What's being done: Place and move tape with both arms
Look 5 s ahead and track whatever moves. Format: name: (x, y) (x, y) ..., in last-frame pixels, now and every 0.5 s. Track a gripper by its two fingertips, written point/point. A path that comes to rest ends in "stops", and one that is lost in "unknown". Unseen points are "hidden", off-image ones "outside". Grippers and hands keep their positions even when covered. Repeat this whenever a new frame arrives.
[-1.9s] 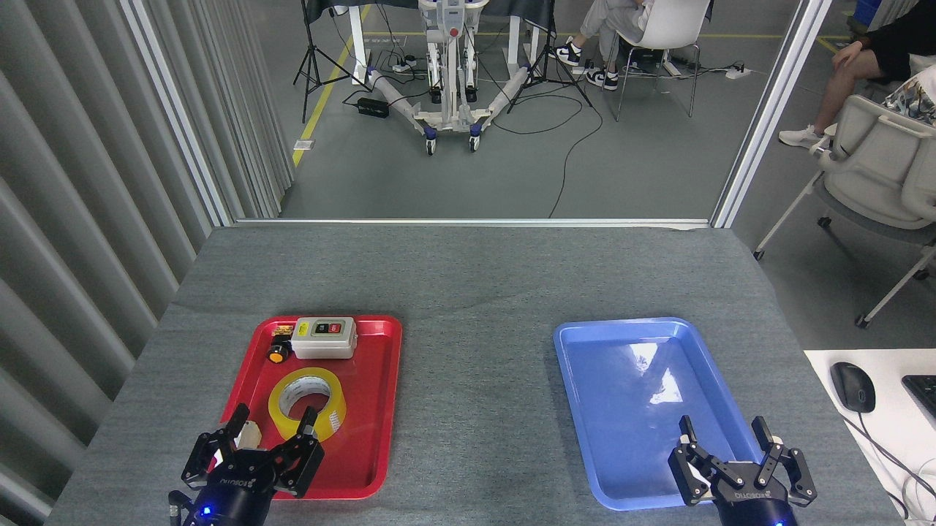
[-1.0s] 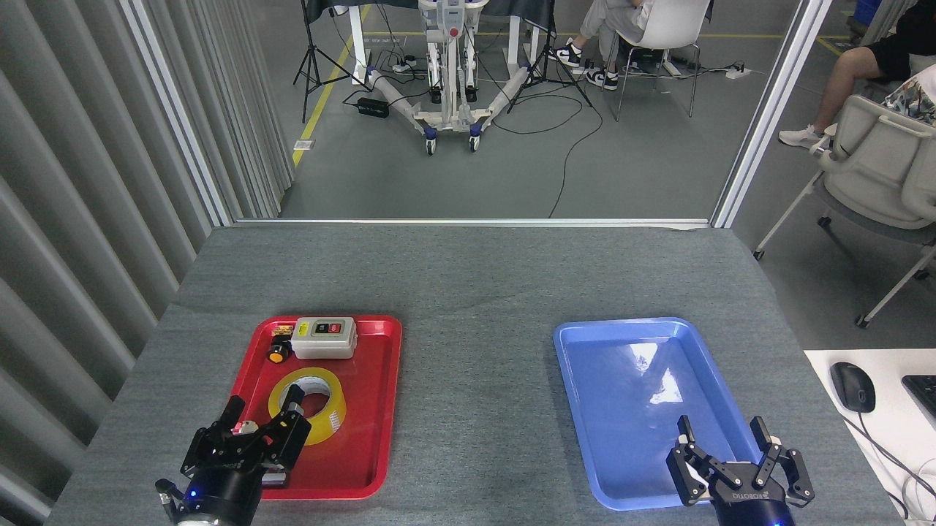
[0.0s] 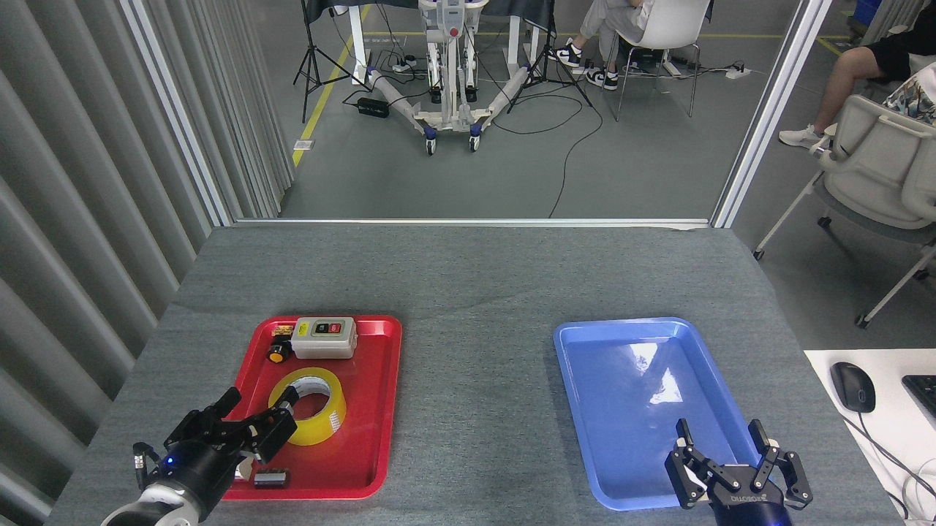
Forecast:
robot's left gripper: (244, 389)/(296, 389) (270, 414)/(316, 429) (231, 420)/(278, 441) (241, 374)/(286, 393) (278, 381)/(316, 404) (290, 395)/(339, 397) (268, 378)/(319, 381) (259, 388)/(307, 396) (272, 395)/(308, 401) (298, 393)/(298, 393) (296, 393)/(296, 393)
robot's right gripper: (747, 423)/(680, 424) (745, 429)/(679, 429) (741, 427)/(675, 427) (741, 426)/(675, 426) (736, 427)/(670, 428) (729, 428)/(665, 429) (720, 429)/(655, 430) (710, 430)/(645, 431) stops

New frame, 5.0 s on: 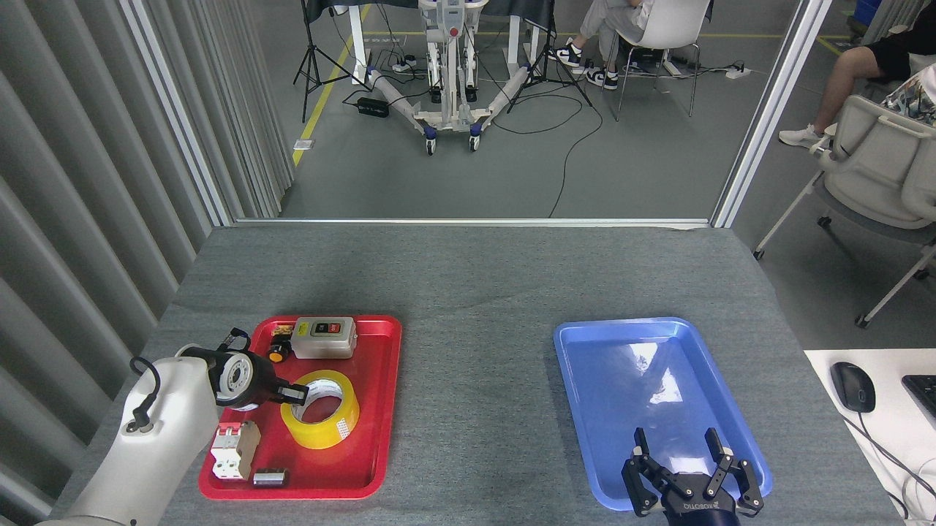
yellow tape roll: (320, 409) (320, 384) (378, 399) (470, 365) (519, 381) (524, 383) (519, 383) (511, 383) (501, 382) (492, 379) (483, 375)
robot's left gripper: (296, 393)/(296, 393) (296, 373)/(296, 373) (359, 399)/(359, 399) (459, 376)/(459, 376) (510, 395)/(510, 395) (513, 397)/(513, 397) (509, 397)/(509, 397) (500, 398)/(500, 398) (491, 396)/(491, 396) (482, 394)/(482, 394) (472, 390)/(472, 389)
robot's right gripper: (704, 432)/(638, 432) (700, 434)/(635, 434) (703, 430)/(637, 432) (710, 427)/(639, 450) (679, 425)/(620, 466) (664, 352)/(606, 399) (611, 338)/(564, 392) (565, 333)/(529, 386) (539, 331)/(514, 369) (529, 337)/(516, 357) (520, 344)/(508, 363)

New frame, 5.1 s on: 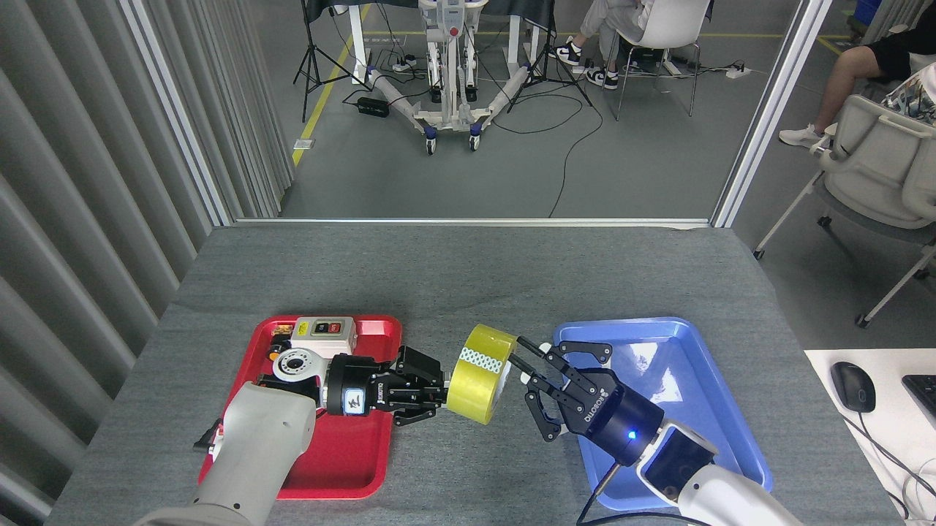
yellow tape roll: (481, 374) (472, 370) (471, 360) (468, 359) (464, 358) (465, 358) (480, 360) (568, 324) (651, 341) (683, 397) (674, 397)
robot's left gripper: (471, 390)/(471, 389) (465, 389)/(465, 388) (465, 384)/(465, 383) (464, 385)/(464, 381) (456, 397)/(462, 370) (446, 402)/(455, 362) (430, 391)/(440, 352) (377, 350)/(392, 312) (335, 339)/(354, 303) (220, 303)/(259, 273) (259, 321)/(311, 323)
robot's right gripper: (522, 336)/(503, 366) (516, 317)/(494, 351) (485, 324)/(480, 332) (479, 328)/(479, 328) (483, 329)/(483, 329) (485, 331)/(485, 331) (496, 335)/(496, 335) (585, 303)/(585, 303) (692, 332)/(692, 332) (717, 400)/(717, 400) (709, 393)/(709, 393)

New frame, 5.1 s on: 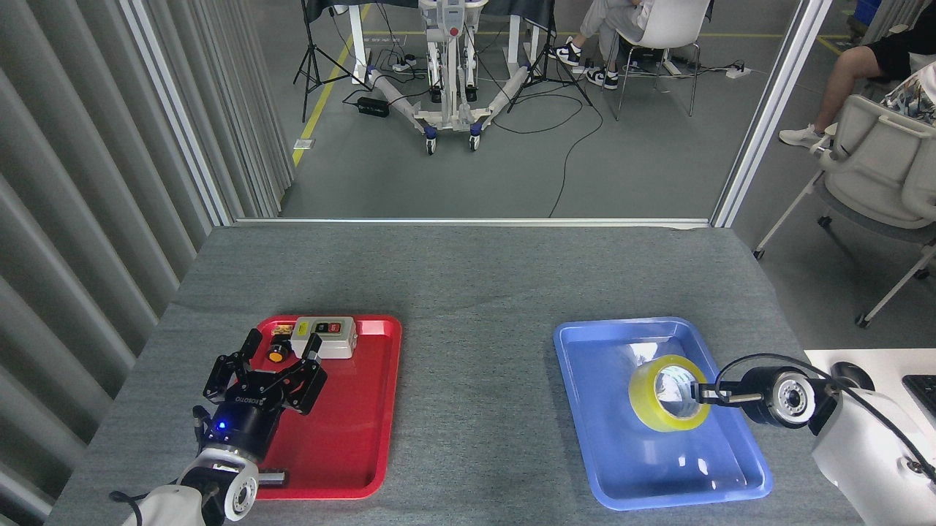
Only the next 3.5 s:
yellow tape roll: (670, 393) (645, 399) stops
robot's left gripper: (262, 326)/(316, 331) (246, 343)/(301, 347) (260, 364)/(315, 363) (247, 366)/(302, 362) (236, 364)/(292, 361) (236, 368)/(296, 371) (232, 371)/(292, 373) (222, 368)/(282, 368)
robot's right gripper: (700, 391)/(700, 391) (679, 398)/(665, 399) (694, 396)/(658, 398) (701, 360)/(656, 365) (735, 327)/(683, 341) (790, 379)/(727, 386) (801, 418)/(734, 423) (799, 417)/(732, 422)

